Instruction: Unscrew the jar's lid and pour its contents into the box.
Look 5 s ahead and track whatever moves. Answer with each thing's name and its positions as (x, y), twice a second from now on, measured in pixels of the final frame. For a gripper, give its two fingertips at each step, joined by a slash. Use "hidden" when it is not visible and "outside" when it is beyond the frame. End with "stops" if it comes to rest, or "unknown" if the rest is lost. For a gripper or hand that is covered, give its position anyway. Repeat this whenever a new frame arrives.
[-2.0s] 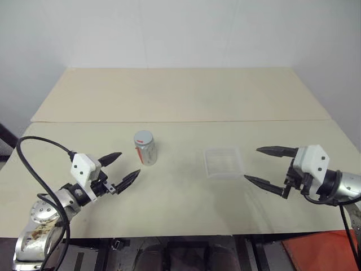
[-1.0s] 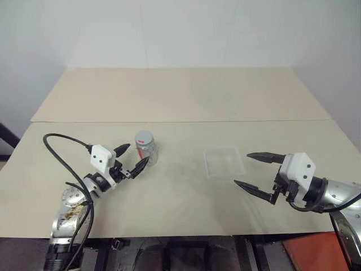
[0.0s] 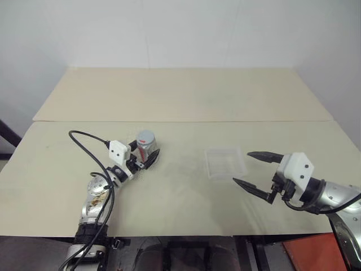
silver jar with red stripe: (148, 150) (148, 152) (162, 152) (170, 154) (171, 155) (186, 171) (193, 166) (184, 162) (181, 152) stops
round grey lid with red mark: (146, 138) (146, 140) (161, 140) (168, 142) (170, 143) (186, 160) (193, 155) (184, 151) (181, 140) stops
left gripper: (141, 139)/(160, 149) (145, 143)/(159, 149) (159, 145)/(173, 152) (168, 147)/(183, 154) (170, 148)/(184, 157) (188, 163)/(199, 178) (195, 158)/(205, 174) (184, 154)/(195, 166) (180, 144)/(192, 154) stops
right gripper: (247, 154)/(232, 178) (230, 147)/(215, 171) (183, 128)/(164, 147) (175, 130)/(156, 148) (171, 133)/(159, 148) (178, 150)/(180, 173) (187, 147)/(191, 177) (208, 107)/(193, 136) (195, 129)/(174, 148) (188, 128)/(167, 145) (185, 130)/(171, 145)

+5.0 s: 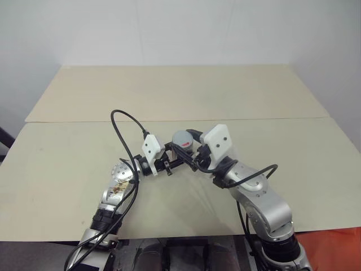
silver jar with red stripe: (182, 151) (184, 164) (185, 165) (187, 167) (184, 160) (182, 158) stops
round grey lid with red mark: (183, 139) (186, 155) (187, 156) (188, 158) (185, 150) (183, 148) (180, 149) stops
left gripper: (181, 142)/(193, 153) (184, 155)/(195, 170) (186, 157)/(197, 171) (188, 158)/(200, 173) (184, 151)/(196, 164) (182, 149)/(194, 161) (179, 150)/(191, 162) stops
right gripper: (185, 130)/(171, 145) (183, 144)/(175, 164) (189, 146)/(189, 171) (195, 148)/(203, 178) (190, 137)/(180, 164) (188, 133)/(170, 155) (201, 134)/(181, 153) (210, 135)/(191, 156) (195, 134)/(176, 158) (190, 133)/(173, 155) (206, 137)/(189, 158)

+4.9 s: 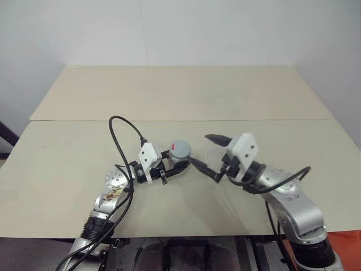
round grey lid with red mark: (180, 149) (180, 150) (181, 150) (182, 150) (182, 150) (183, 150) (182, 151) (182, 151) (181, 151) (184, 149) (227, 130)
right gripper: (205, 136)/(188, 158) (212, 140)/(195, 161) (196, 137)/(179, 159) (187, 136)/(169, 156) (186, 137)/(172, 153) (185, 139)/(174, 151) (186, 139)/(173, 157) (187, 139)/(172, 160) (184, 141)/(172, 158) (186, 139)/(176, 157) (230, 123)/(217, 133)

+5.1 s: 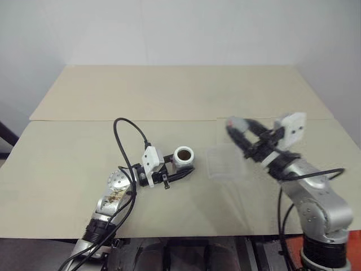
silver jar with red stripe: (183, 161) (189, 154) (192, 148) (201, 141) (226, 134) (235, 132) (225, 124) (218, 121) (235, 131) (234, 121) (192, 107)
round grey lid with red mark: (237, 125) (265, 144) (269, 168) (272, 183) (275, 185) (276, 185) (274, 184) (274, 182) (276, 186) (276, 186) (269, 180)
left gripper: (183, 154)/(195, 168) (188, 147)/(200, 160) (191, 142)/(202, 154) (201, 137)/(210, 145) (235, 136)/(238, 130) (244, 136)/(247, 129) (228, 129)/(228, 115) (224, 125)/(222, 111) (245, 135)/(250, 129) (244, 124)/(248, 117) (186, 103)/(201, 108)
right gripper: (241, 119)/(227, 127) (270, 138)/(254, 142) (276, 160)/(260, 164) (280, 171)/(262, 181) (280, 165)/(256, 182) (279, 167)/(255, 183) (277, 165)/(253, 180) (275, 164)/(251, 179) (271, 166)/(248, 181) (271, 165)/(247, 180) (266, 160)/(243, 176)

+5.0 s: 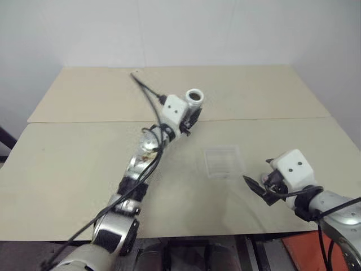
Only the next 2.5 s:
silver jar with red stripe: (192, 107) (174, 136) (170, 140) (168, 143) stops
left gripper: (186, 103)/(201, 108) (167, 133)/(182, 136) (162, 138)/(180, 143) (152, 145)/(174, 158) (140, 156)/(157, 175) (134, 159)/(148, 183)
right gripper: (266, 160)/(243, 176) (258, 160)/(236, 175) (257, 159)/(236, 174) (260, 161)/(241, 179) (270, 165)/(256, 189) (277, 169)/(267, 196)

